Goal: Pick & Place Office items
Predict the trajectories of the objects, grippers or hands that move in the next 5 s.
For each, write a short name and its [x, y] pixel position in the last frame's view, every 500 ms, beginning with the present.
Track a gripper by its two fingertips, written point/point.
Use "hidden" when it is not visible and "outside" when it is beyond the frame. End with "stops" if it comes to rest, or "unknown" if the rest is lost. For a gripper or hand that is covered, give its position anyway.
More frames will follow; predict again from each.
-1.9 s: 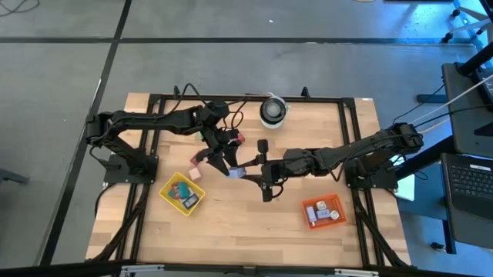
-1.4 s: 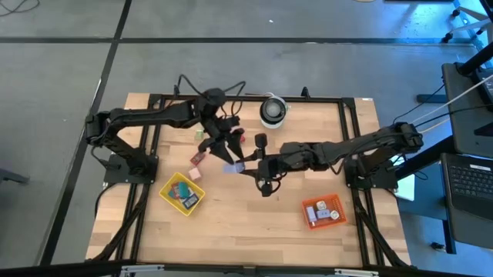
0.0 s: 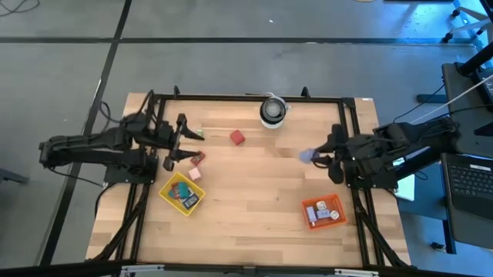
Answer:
lavender box: [309, 155] [327, 185] [334, 203] [333, 205] stops
robot's left gripper: [205, 139]/[201, 153] [202, 148]/[198, 159] [202, 150]/[197, 161] [203, 150]/[198, 162] [206, 154]/[201, 165] [205, 153]/[200, 165] [205, 143]/[202, 155] [208, 140]/[207, 151] [211, 131]/[213, 141] [232, 127]/[231, 138] [231, 128]/[227, 137]
robot's right gripper: [311, 160]/[312, 153] [329, 186]/[331, 181] [337, 206]/[340, 201] [335, 206]/[339, 201] [334, 209]/[340, 200] [333, 204]/[339, 195] [315, 182]/[322, 173] [290, 143]/[299, 137] [271, 133]/[277, 124] [271, 139]/[275, 130] [273, 141]/[277, 131]

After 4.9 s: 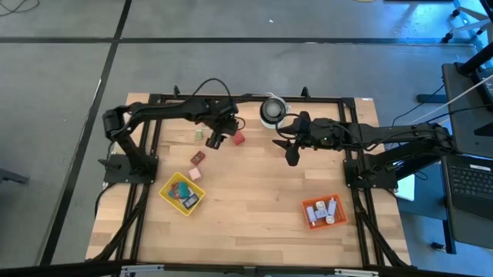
red box: [237, 137] [237, 137] [237, 137] hidden hidden hidden hidden hidden [248, 146] [242, 152] [229, 144]
robot's left gripper: [229, 129]/[226, 138] [236, 125]/[229, 135] [236, 131]/[229, 139] [242, 132]/[235, 140] [241, 135]/[234, 143] [239, 131]/[233, 139] [236, 130]/[232, 139] [253, 141]/[249, 149] [252, 147]/[244, 151] [247, 152]/[236, 157] [232, 142]/[225, 153]
robot's right gripper: [273, 141]/[277, 131] [273, 142]/[277, 131] [274, 142]/[278, 132] [274, 145]/[277, 134] [274, 145]/[277, 134] [273, 147]/[276, 135] [274, 147]/[277, 136] [278, 150]/[280, 137] [274, 154]/[275, 140] [267, 152]/[267, 138] [267, 156]/[267, 141]

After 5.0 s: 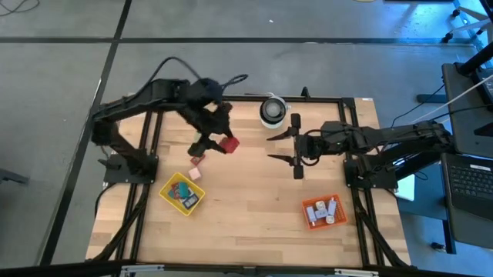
red box: [229, 144] [226, 132] [229, 129] [230, 129] [229, 130] [229, 131] [229, 131] [229, 132] [229, 132] [230, 132] [235, 130]
robot's left gripper: [232, 142]/[225, 153] [226, 123]/[226, 134] [230, 121]/[232, 132] [231, 122]/[232, 133] [230, 122]/[230, 132] [230, 123]/[230, 133] [230, 123]/[231, 133] [230, 124]/[231, 134] [232, 125]/[232, 136] [231, 124]/[232, 135] [233, 121]/[235, 133]
robot's right gripper: [267, 156]/[267, 141] [258, 145]/[260, 133] [240, 142]/[245, 133] [230, 135]/[236, 127] [228, 132]/[234, 125] [233, 134]/[240, 124] [234, 131]/[243, 122] [230, 132]/[238, 123] [224, 135]/[231, 128] [226, 132]/[229, 129] [230, 133]/[233, 129]

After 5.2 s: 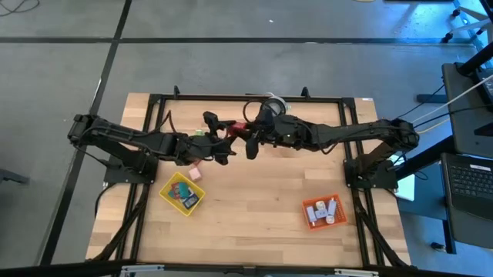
red box: [237, 129] [270, 128] [290, 154] [311, 180] [327, 202] hidden hidden hidden hidden hidden [340, 218]
robot's left gripper: [233, 119]/[236, 131] [220, 107]/[228, 118] [203, 124]/[205, 134] [204, 136]/[205, 147] [204, 134]/[205, 145] [204, 134]/[205, 145] [205, 135]/[207, 146] [206, 136]/[207, 146] [206, 136]/[207, 146] [204, 133]/[207, 142] [190, 141]/[197, 149]
robot's right gripper: [233, 134]/[236, 129] [266, 130]/[269, 124] [295, 144]/[298, 138] [317, 177]/[320, 172] [331, 213]/[336, 209] [336, 213]/[341, 210] [335, 213]/[340, 210] [331, 213]/[340, 206] [324, 205]/[334, 198] [304, 172]/[313, 165] [303, 156]/[311, 148]

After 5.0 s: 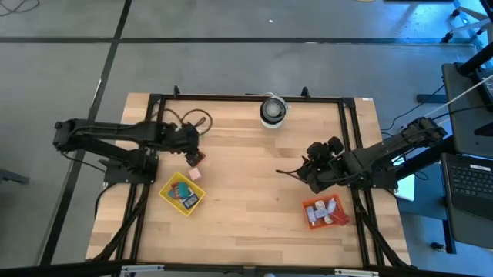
robot's left gripper: [190, 141]/[197, 149] [190, 149]/[198, 156] [192, 153]/[199, 161] [194, 152]/[201, 160] [197, 154]/[201, 161] [198, 155]/[201, 161] [202, 142]/[205, 148] [188, 163]/[190, 170] [188, 181]/[189, 188] [187, 187]/[187, 195] [185, 183]/[187, 193]
robot's right gripper: [303, 156]/[311, 148] [303, 155]/[311, 146] [303, 155]/[310, 145] [302, 158]/[309, 148] [301, 158]/[309, 149] [301, 159]/[309, 150] [301, 160]/[308, 151] [300, 162]/[307, 153] [297, 163]/[304, 154] stops

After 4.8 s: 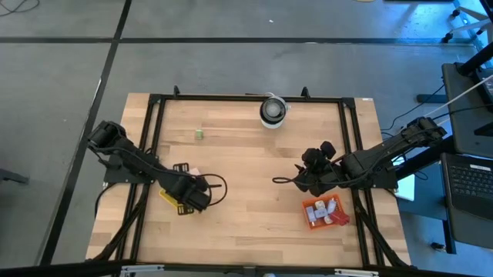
robot's left gripper: [185, 184]/[186, 192] [185, 182]/[186, 193] [188, 152]/[193, 163] [196, 119]/[205, 124] [196, 125]/[205, 129] [192, 126]/[201, 131] [193, 132]/[202, 135] [197, 132]/[205, 136] [201, 128]/[209, 133] [204, 131]/[212, 136] [206, 135]/[213, 141]
robot's right gripper: [296, 165]/[303, 156] [296, 166]/[303, 157] [296, 166]/[303, 157] [296, 167]/[302, 157] [295, 168]/[301, 158] [297, 176]/[302, 165] [297, 177]/[302, 166] stops

